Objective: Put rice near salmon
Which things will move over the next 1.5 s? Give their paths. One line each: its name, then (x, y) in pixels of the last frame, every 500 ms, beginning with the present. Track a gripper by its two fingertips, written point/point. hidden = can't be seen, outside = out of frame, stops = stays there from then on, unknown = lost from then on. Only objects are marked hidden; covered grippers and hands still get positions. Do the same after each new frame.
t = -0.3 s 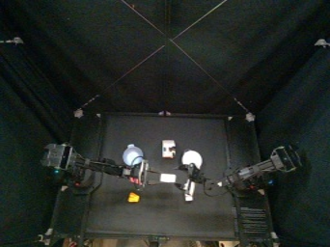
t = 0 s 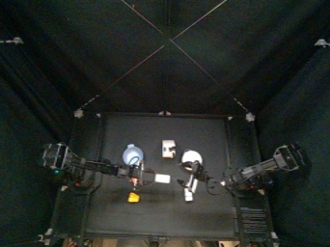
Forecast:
white rice block: (162, 178) (152, 177) (151, 177) (149, 177)
robot's left gripper: (158, 172)/(156, 183) (149, 172)/(147, 182) stops
robot's right gripper: (175, 180)/(178, 167) (177, 174)/(182, 162) stops

